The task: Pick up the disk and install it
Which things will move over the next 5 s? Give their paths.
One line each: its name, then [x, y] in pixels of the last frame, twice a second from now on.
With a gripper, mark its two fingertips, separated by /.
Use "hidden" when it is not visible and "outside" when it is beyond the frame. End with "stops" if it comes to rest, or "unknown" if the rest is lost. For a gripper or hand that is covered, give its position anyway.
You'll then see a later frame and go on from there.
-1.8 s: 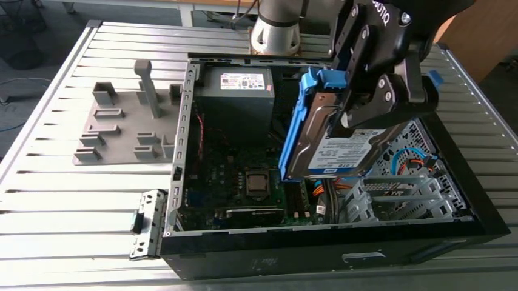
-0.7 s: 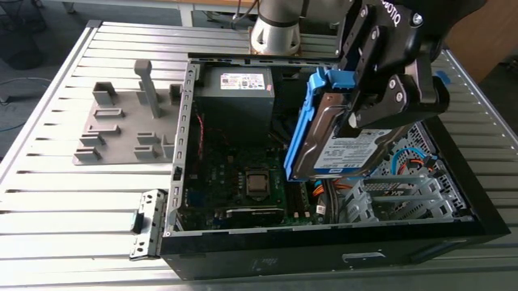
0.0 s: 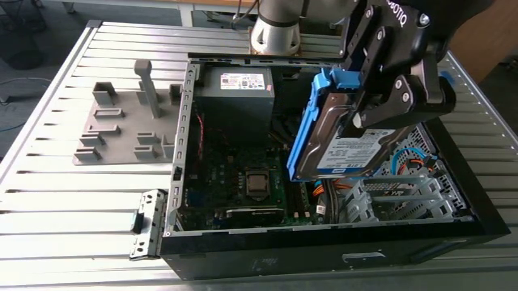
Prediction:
hard disk in blue caddy: [355, 129] [358, 129] [361, 129] [365, 129] [367, 129] [371, 129] [376, 129] [379, 129] [383, 129] [386, 130] [389, 130]
gripper: [341, 110]/[347, 131] [343, 110]/[349, 131] [346, 110]/[352, 131] [349, 110]/[355, 131] [352, 110]/[359, 131] [355, 110]/[362, 132] [358, 110]/[366, 132] [362, 110]/[369, 132] [365, 110]/[373, 132] [368, 110]/[376, 132] [371, 110]/[379, 132]

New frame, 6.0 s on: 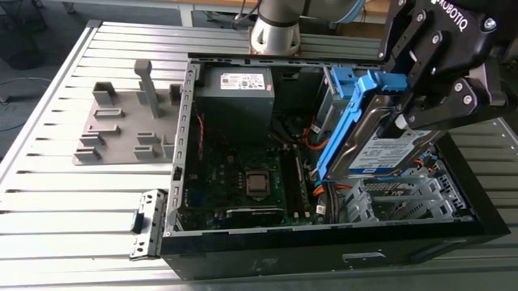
hard disk in blue caddy: [395, 130] [399, 130] [402, 130] [405, 130] [408, 130] [411, 130] [415, 130] [419, 130] [425, 130] [432, 131] [435, 131]
gripper: [377, 111]/[385, 132] [380, 111]/[388, 132] [383, 111]/[391, 132] [386, 111]/[394, 132] [389, 111]/[398, 132] [392, 111]/[401, 132] [395, 111]/[404, 132] [398, 111]/[408, 132] [404, 111]/[414, 132] [411, 112]/[421, 133] [417, 112]/[427, 133]

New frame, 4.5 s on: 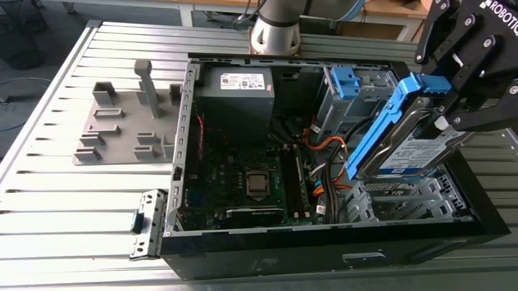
hard disk in blue caddy: [432, 131] [435, 131] [438, 133] [441, 139] [443, 141] [446, 144] [449, 147] [451, 151] [455, 154] [457, 157] [458, 159]
gripper: [411, 112]/[421, 133] [417, 112]/[427, 133] [417, 113]/[428, 134] [421, 120]/[432, 142] [422, 121]/[433, 144] [426, 123]/[436, 146] [428, 127]/[438, 149] [430, 131]/[441, 153] [434, 134]/[444, 156] [437, 137]/[447, 159] [438, 140]/[447, 161]

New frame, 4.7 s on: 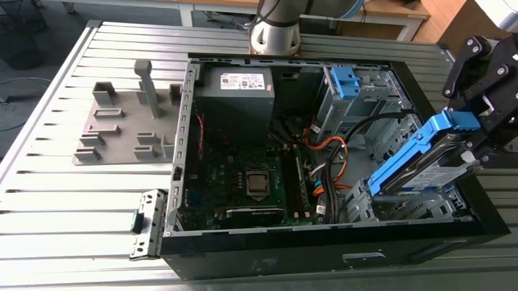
hard disk in blue caddy: [457, 158] [458, 160] [455, 157] [452, 153] [451, 153] [450, 154] [450, 156] [449, 159] [446, 162] [443, 165] [440, 167]
gripper: [437, 138]/[447, 160] [438, 140]/[448, 162] [437, 140]/[446, 161] [432, 133]/[441, 154] [432, 133]/[441, 154] [432, 134]/[441, 154] [431, 136]/[440, 157] [431, 140]/[440, 160] [428, 143]/[437, 164] [424, 147]/[433, 167] [423, 148]/[431, 168]

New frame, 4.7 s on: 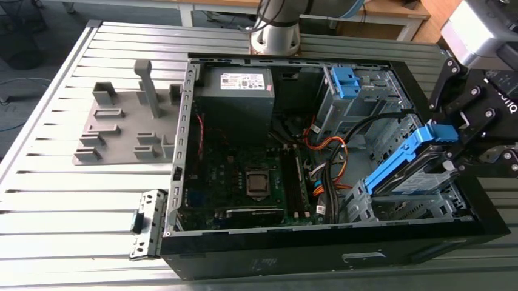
hard disk in blue caddy: [441, 167] [440, 168] [439, 169] [437, 170] [436, 171] [435, 172] [435, 172] [412, 187] [390, 201] stops
gripper: [424, 148]/[432, 168] [422, 149]/[431, 169] [422, 149]/[430, 170] [421, 151]/[429, 170] [419, 152]/[427, 172] [418, 153]/[426, 173] [418, 154]/[425, 173] [417, 153]/[425, 174] [417, 151]/[427, 176] [417, 154]/[425, 173] [420, 161]/[422, 167]

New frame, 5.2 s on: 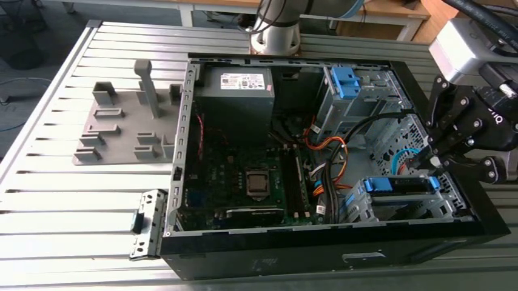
gripper: [421, 163]/[421, 164] [421, 163]/[421, 164] [421, 164]/[421, 164] [420, 164]/[420, 165] [419, 166]/[419, 167] [419, 169]/[420, 169] [424, 170]/[424, 170] [427, 171]/[427, 171] [430, 172]/[430, 172] stops

